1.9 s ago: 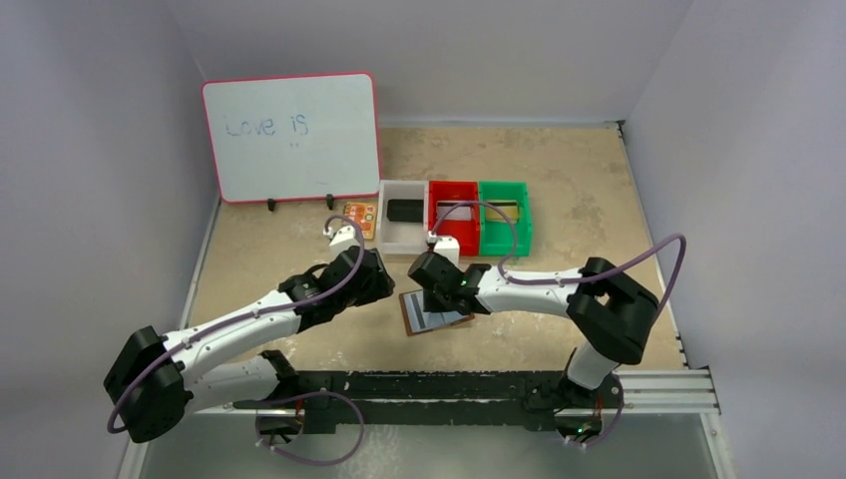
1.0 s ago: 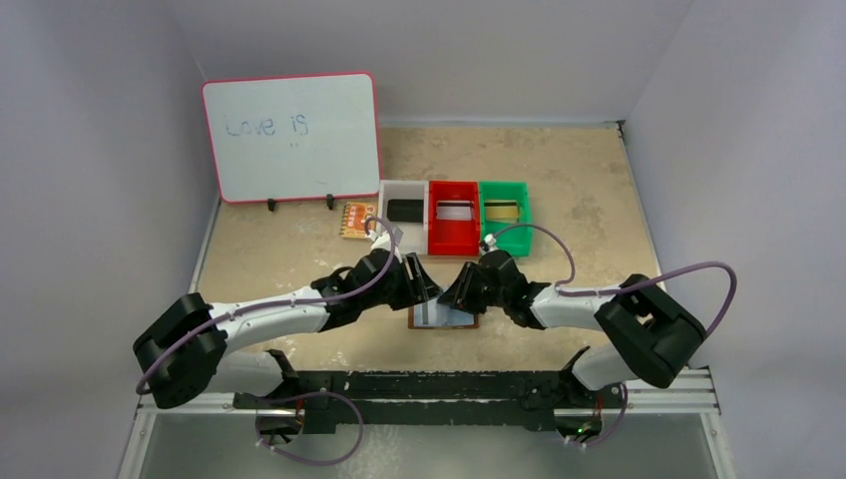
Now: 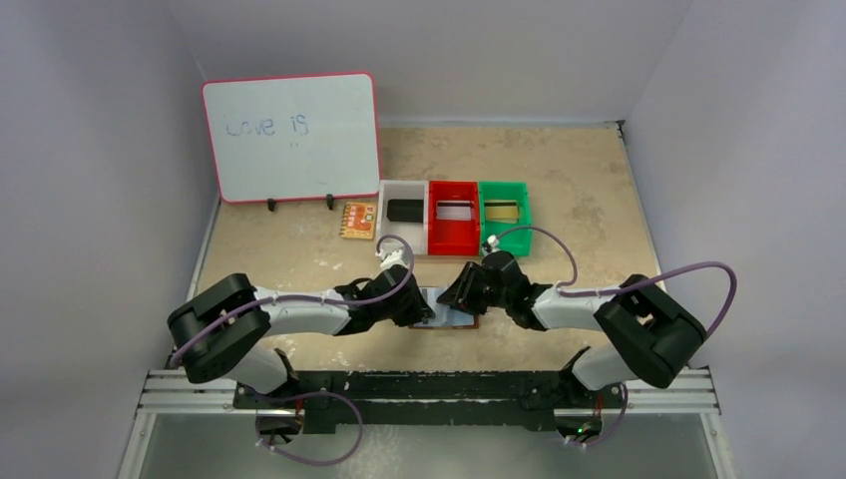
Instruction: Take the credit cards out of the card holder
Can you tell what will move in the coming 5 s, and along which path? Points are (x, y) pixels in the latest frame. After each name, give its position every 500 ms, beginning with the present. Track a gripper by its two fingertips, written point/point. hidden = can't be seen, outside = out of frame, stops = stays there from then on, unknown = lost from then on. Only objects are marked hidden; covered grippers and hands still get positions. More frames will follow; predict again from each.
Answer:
robot's left gripper: (433, 314)/(434, 314) (445, 310)/(446, 310) (462, 312)/(464, 312) (460, 314)/(462, 314) (434, 300)/(437, 300) (420, 305)/(427, 304) (418, 312)/(425, 312) (419, 313)/(424, 313) (419, 312)/(423, 311) (420, 310)/(424, 310) (431, 296)/(441, 295)
robot's right gripper: (438, 299)/(445, 302) (439, 293)/(453, 300) (467, 279)/(477, 285) (467, 292)/(471, 295) (448, 296)/(453, 298) (441, 300)/(446, 302) (440, 303)/(445, 305) (441, 304)/(442, 305) (445, 303)/(445, 303) stops

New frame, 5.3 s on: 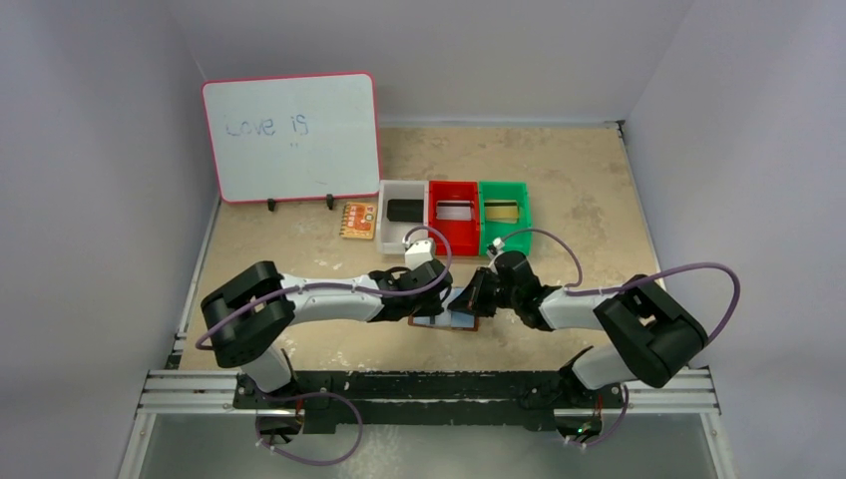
first silver card with black stripe: (455, 310) (453, 309) (453, 308) (452, 308) (455, 307) (460, 303) (465, 295) (460, 288) (445, 295) (430, 298) (430, 306)
robot's left gripper: (434, 305)/(440, 304) (426, 304)/(431, 303) (426, 304)/(431, 303) (427, 304)/(430, 304) (427, 304)/(430, 304) (426, 304)/(431, 304) (415, 304)/(428, 304) (403, 286)/(423, 283) (407, 275)/(423, 272) (413, 273)/(427, 275) (416, 290)/(423, 294)
robot's right gripper: (449, 306)/(449, 306) (453, 303)/(453, 303) (460, 309)/(461, 309) (453, 306)/(456, 307) (456, 304)/(456, 304) (463, 302)/(463, 302) (468, 296)/(468, 296) (464, 289)/(464, 289) (449, 295)/(449, 295) (434, 295)/(434, 295) (433, 305)/(433, 305)

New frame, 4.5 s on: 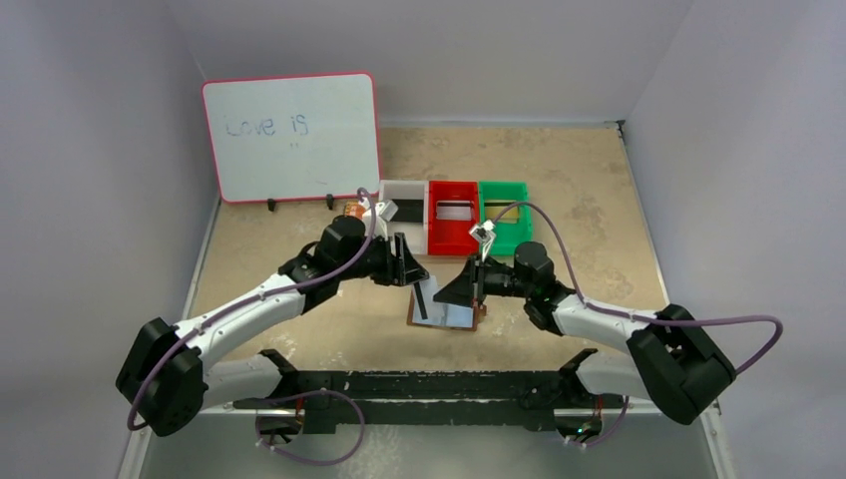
first silver card with black stripe: (430, 298) (430, 307) (432, 311) (434, 312) (434, 312) (437, 298) (439, 273) (460, 237) hidden hidden hidden
robot's left gripper: (413, 273)/(427, 275) (417, 291)/(423, 295) (421, 300)/(422, 301) (422, 302)/(422, 303) (423, 300)/(423, 301) (420, 295)/(424, 299) (365, 244)/(386, 250) (287, 236)/(315, 230) (269, 243)/(303, 231) stops
robot's right gripper: (434, 296)/(434, 296) (433, 305)/(433, 305) (434, 308)/(434, 308) (432, 308)/(433, 301) (431, 308)/(430, 305) (431, 309)/(431, 309) (434, 274)/(434, 274) (465, 225)/(465, 225) (457, 183)/(457, 183) (453, 207)/(453, 207) (452, 203)/(452, 203)

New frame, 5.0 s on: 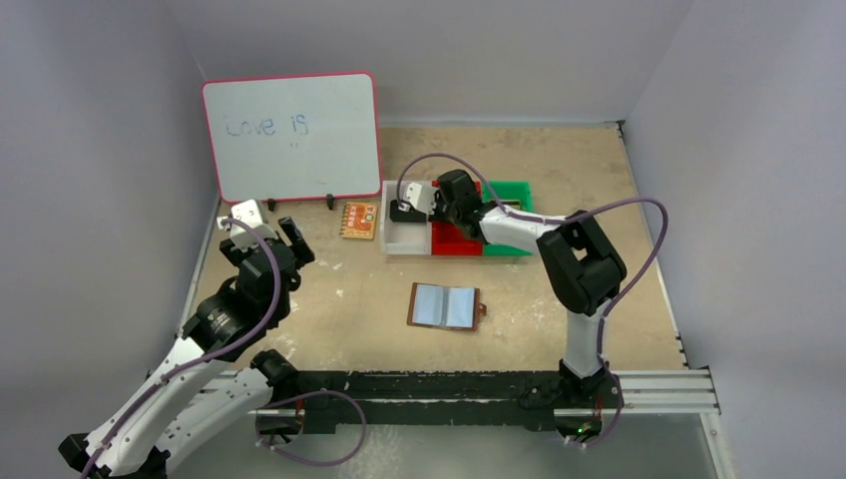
robot's left gripper: (264, 243)/(298, 231) (264, 243)/(298, 231) (267, 243)/(302, 232) (272, 243)/(307, 233) (272, 244)/(307, 234) (272, 244)/(306, 234) (273, 244)/(307, 234) (278, 245)/(312, 236) (362, 252)/(388, 250) (415, 290)/(434, 287) (418, 298)/(422, 296)
robot's right gripper: (453, 203)/(453, 203) (452, 207)/(453, 203) (447, 219)/(453, 196) (440, 186)/(475, 167) (410, 306)/(446, 303) (417, 306)/(441, 306) (418, 304)/(437, 304) (426, 304)/(429, 304) (440, 306)/(445, 308) (435, 310)/(438, 311) (434, 310)/(437, 311)

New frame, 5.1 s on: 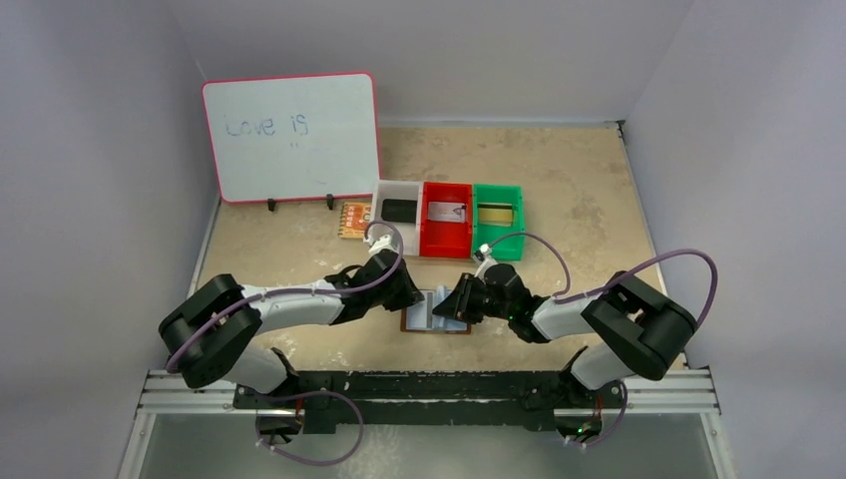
robot's left gripper: (420, 298)/(423, 297) (430, 301)/(431, 301) (445, 304)/(446, 303) (447, 307)/(448, 307) (422, 295)/(424, 295) (405, 296)/(414, 295) (412, 308)/(421, 307) stops
robot's right gripper: (433, 311)/(437, 312) (431, 309)/(439, 311) (440, 297)/(452, 301) (449, 295)/(451, 296) (443, 303)/(447, 304) (433, 306)/(438, 307) (429, 310)/(434, 312) (435, 310)/(435, 310) (439, 312)/(439, 312) (432, 307)/(436, 309) (433, 309)/(433, 309)

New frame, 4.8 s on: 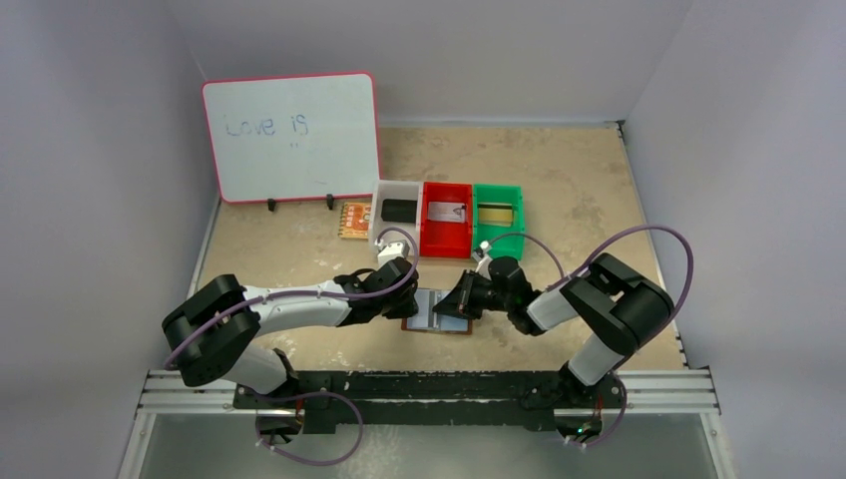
second silver card with black stripe: (424, 311) (427, 312) (428, 313) (429, 313) (430, 313) (432, 313) (434, 312) (436, 312) (437, 312) (445, 307) (456, 303)
robot's right gripper: (433, 309)/(433, 309) (437, 311)/(437, 311) (441, 311)/(441, 311) (442, 313)/(442, 313) (440, 313)/(440, 313) (441, 312)/(441, 312) (445, 313)/(445, 313) (445, 311)/(446, 312) (444, 314)/(444, 314) (451, 310)/(451, 310) (462, 300)/(462, 300)

